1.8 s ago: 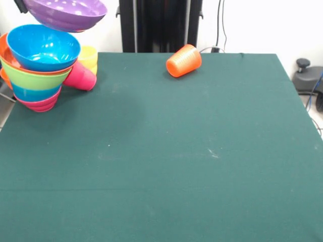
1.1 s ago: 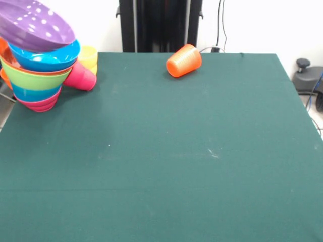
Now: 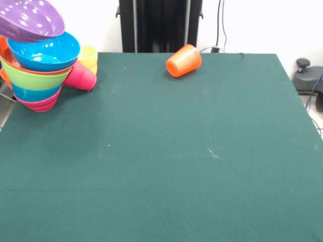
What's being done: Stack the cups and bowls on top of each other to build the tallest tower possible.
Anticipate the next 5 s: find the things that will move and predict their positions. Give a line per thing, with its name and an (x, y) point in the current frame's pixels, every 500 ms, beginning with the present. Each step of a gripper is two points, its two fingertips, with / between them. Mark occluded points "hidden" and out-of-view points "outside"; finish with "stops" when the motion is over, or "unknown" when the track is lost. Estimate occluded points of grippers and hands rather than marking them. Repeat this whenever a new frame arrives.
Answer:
purple bowl: (22, 15) (35, 11) (45, 13) (46, 13) (33, 0) (29, 0) (25, 0) (23, 1) (22, 5) (20, 10) (29, 22)
gripper: outside outside (12, 2)/(12, 2) (14, 2)/(14, 2) outside outside outside outside outside outside outside

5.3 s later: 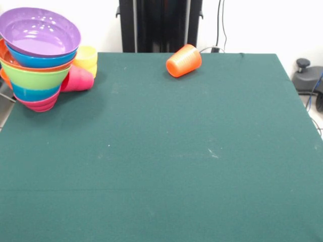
gripper: outside outside outside outside outside outside outside outside (43, 4)/(21, 0) (79, 28)/(59, 24) (100, 49)/(82, 45)

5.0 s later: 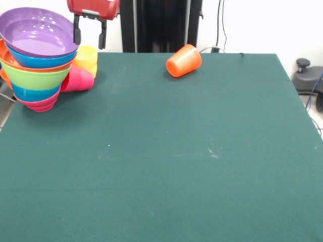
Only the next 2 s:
gripper: (100, 49)/(82, 45) (92, 46)/(75, 42) (90, 45)/(73, 41) (80, 38)/(63, 33) (63, 20)/(46, 14)

